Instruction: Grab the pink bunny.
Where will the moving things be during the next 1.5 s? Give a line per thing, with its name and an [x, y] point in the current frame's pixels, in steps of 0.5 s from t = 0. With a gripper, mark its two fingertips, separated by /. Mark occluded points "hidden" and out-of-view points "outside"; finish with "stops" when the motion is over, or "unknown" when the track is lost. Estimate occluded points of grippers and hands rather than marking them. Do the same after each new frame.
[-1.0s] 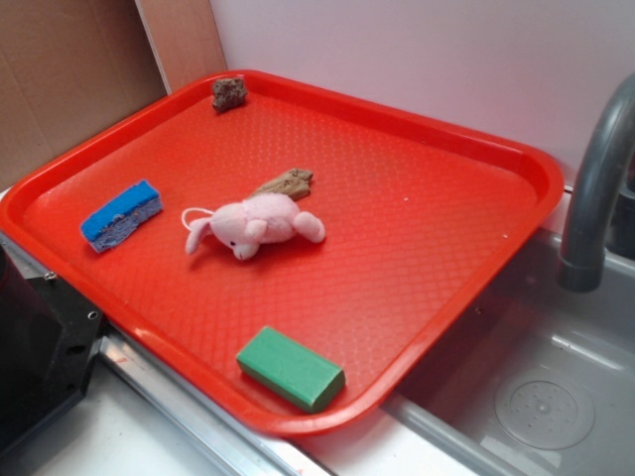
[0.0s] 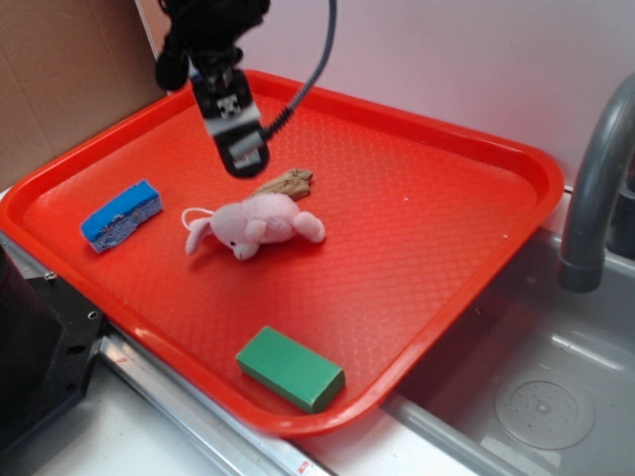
pink plush bunny: [256, 224] [257, 222] [264, 213] [196, 190]
robot's right gripper: [236, 111]/[261, 153] [255, 201]/[265, 249] [286, 212]/[300, 252] [192, 161]/[215, 183]

